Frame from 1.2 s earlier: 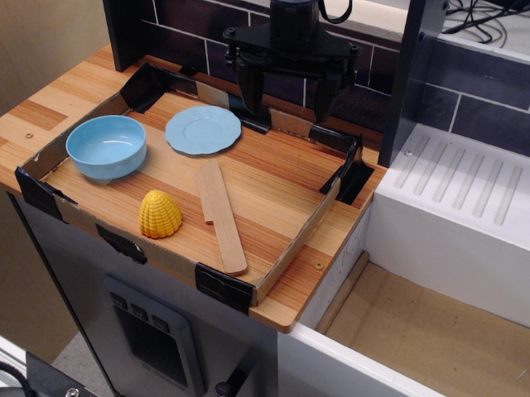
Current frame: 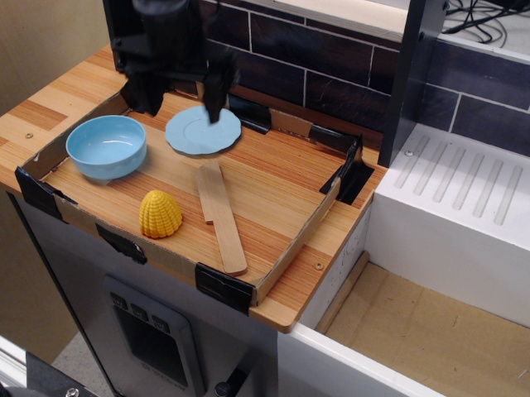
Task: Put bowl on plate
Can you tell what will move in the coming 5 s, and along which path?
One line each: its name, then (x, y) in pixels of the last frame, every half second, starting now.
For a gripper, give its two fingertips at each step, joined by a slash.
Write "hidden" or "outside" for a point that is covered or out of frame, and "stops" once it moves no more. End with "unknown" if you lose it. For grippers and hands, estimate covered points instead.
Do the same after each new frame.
light blue bowl: (107, 147) (107, 147) (107, 147) (108, 150) (115, 154) (106, 143) (144, 103) (181, 107) (202, 110) (200, 114) (200, 117)
black robot gripper: (152, 114)/(214, 122) (138, 135)/(190, 152) (124, 153)/(174, 171) (126, 158)/(166, 175) (138, 164)/(155, 173) (132, 151)/(144, 158) (174, 109)/(185, 117) (207, 112)/(219, 119) (226, 114)/(238, 122) (219, 117)/(245, 124) (213, 110)/(260, 120)

